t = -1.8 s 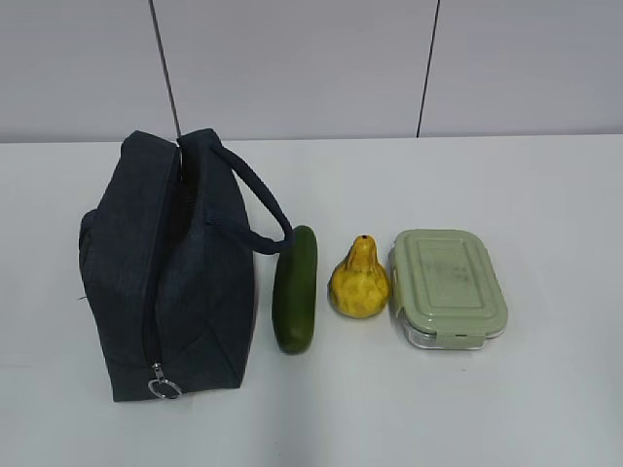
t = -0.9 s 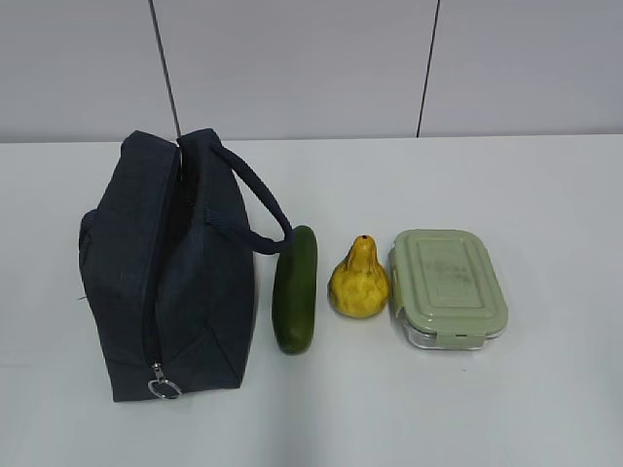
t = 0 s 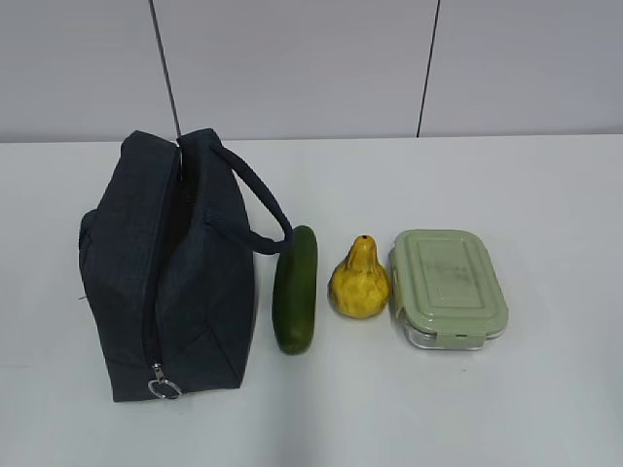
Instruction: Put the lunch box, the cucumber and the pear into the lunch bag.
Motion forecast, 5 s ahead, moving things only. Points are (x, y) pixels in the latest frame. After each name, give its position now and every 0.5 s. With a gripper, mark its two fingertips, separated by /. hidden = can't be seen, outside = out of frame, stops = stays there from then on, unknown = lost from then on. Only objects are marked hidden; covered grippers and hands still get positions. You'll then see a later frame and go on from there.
robot's right gripper: outside outside outside (530, 257)/(549, 262) (530, 244)/(543, 249) (505, 256)/(525, 262) (481, 260)/(502, 264) (474, 272)/(495, 280) (471, 269)/(494, 279) (472, 272)/(499, 283) (471, 271)/(499, 283)

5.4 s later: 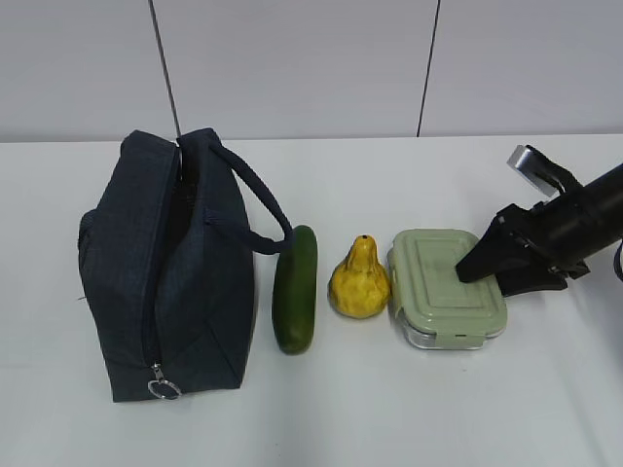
green-lidded lunch box: (447, 288) (445, 290) (443, 293) (441, 295) (441, 296) (442, 290) (446, 283) (450, 280) (448, 277) (446, 262) (446, 243)
yellow pear: (360, 281) (356, 283) (352, 285) (348, 286) (348, 286) (349, 287) (353, 288) stops
robot's left gripper: outside outside outside outside outside outside outside outside outside/(25, 178) (75, 201)/(103, 190) (102, 223)/(130, 211)
robot's right gripper: (462, 277)/(489, 291) (459, 275)/(484, 288) (462, 277)/(480, 287) (463, 278)/(479, 287) (463, 279)/(479, 288) (462, 265)/(477, 274) (471, 262)/(486, 271) (472, 263)/(487, 272) (468, 257)/(483, 267) (468, 250)/(483, 260) (467, 222)/(482, 232)

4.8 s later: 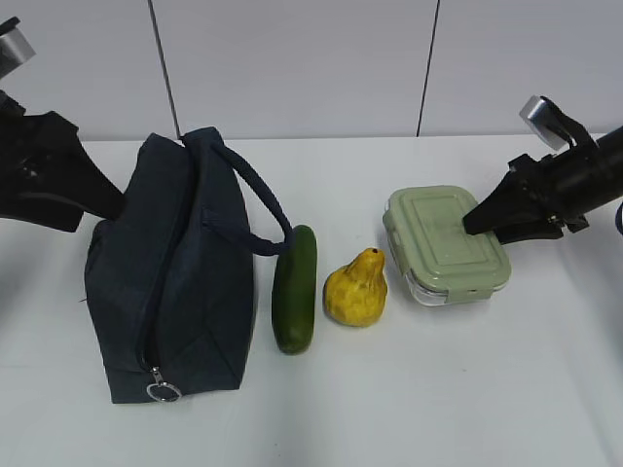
green-lidded lunch box: (446, 245) (446, 240) (442, 233) (420, 181) (321, 113) (231, 102) (189, 134) (205, 187) (221, 183) (198, 197) (173, 214)
navy lunch bag: (173, 268) (170, 268) (169, 268) (161, 256) (159, 252) (149, 240) (150, 239) (152, 241) (156, 240) (160, 244) (131, 258)
robot's left gripper: (88, 221)/(117, 210) (97, 218)/(126, 207) (109, 233)/(127, 226) (107, 211)/(108, 210) (110, 203)/(112, 202) (107, 184)/(108, 184) (108, 181)/(109, 180) (112, 176)/(114, 175) (118, 172)/(119, 172) (134, 178)/(136, 177) (139, 184)/(140, 184)
robot's right gripper: (467, 228)/(482, 237) (467, 223)/(482, 232) (464, 217)/(478, 227) (449, 169)/(461, 183) (342, 92)/(355, 106) (262, 87)/(277, 104) (223, 106)/(242, 119) (242, 170)/(262, 176) (245, 165)/(266, 170) (214, 177)/(238, 181) (181, 194)/(206, 195)

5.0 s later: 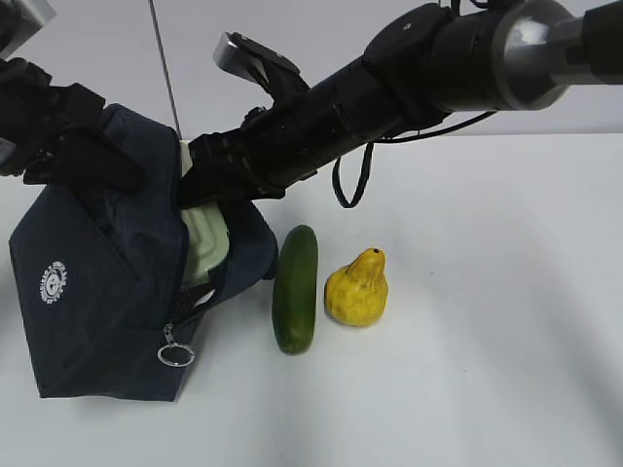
green-lidded lunch box: (173, 214) (180, 234) (170, 255) (158, 260) (159, 274) (158, 279) (153, 281) (145, 285) stops
yellow pear: (356, 290) (356, 290) (356, 290) (356, 290) (356, 290) (356, 290) (356, 290) (356, 290) (356, 290) (356, 290) (337, 262)
navy lunch bag: (131, 258) (143, 260) (139, 261) (129, 256) (144, 263) (146, 265) (139, 267) (130, 269) stops
robot's left gripper: (139, 184)/(140, 184) (140, 184)/(141, 184) (140, 183)/(141, 183) (140, 183)/(141, 182) (140, 185)/(141, 185) (139, 186)/(140, 186) (119, 194)/(120, 194) (104, 203)/(105, 203) stops
robot's right gripper: (181, 194)/(206, 195) (188, 209)/(212, 207) (176, 235)/(201, 234) (165, 224)/(189, 225) (157, 216)/(188, 219) (173, 212)/(208, 212) (215, 217)/(250, 210) (331, 228)/(364, 221) (358, 247)/(388, 237) (350, 270)/(378, 261) (354, 260)/(369, 254)

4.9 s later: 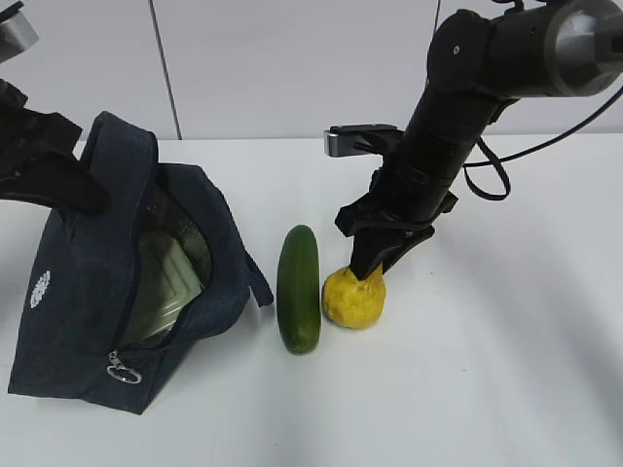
yellow pear: (355, 293) (278, 166) (206, 214) (163, 231) (147, 236) (141, 243) (139, 244) (136, 246) (142, 244) (150, 241) (147, 242)
robot's right gripper: (357, 272)/(372, 267) (293, 139)/(309, 139) (205, 172)/(223, 169) (193, 231)/(209, 226) (147, 193)/(167, 186) (149, 200)/(187, 182) (266, 205)/(306, 187) (268, 274)/(310, 264) (269, 296)/(311, 288) (277, 310)/(318, 301) (269, 268)/(310, 258)

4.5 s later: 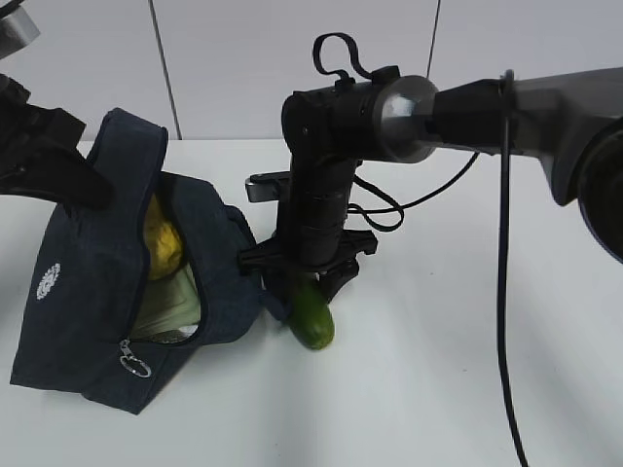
green cucumber: (302, 292) (302, 288) (303, 284) (307, 268) (315, 240) (274, 182) (220, 142) (216, 152) (220, 166) (218, 178) (192, 184)
robot's right gripper: (277, 310)/(318, 300) (270, 267)/(311, 256) (279, 261)/(319, 249) (279, 289)/(317, 275) (299, 279)/(328, 266) (242, 154)/(276, 152) (188, 129)/(225, 135) (193, 155)/(230, 157) (211, 140)/(249, 140) (182, 182)/(220, 187) (164, 180)/(201, 191)

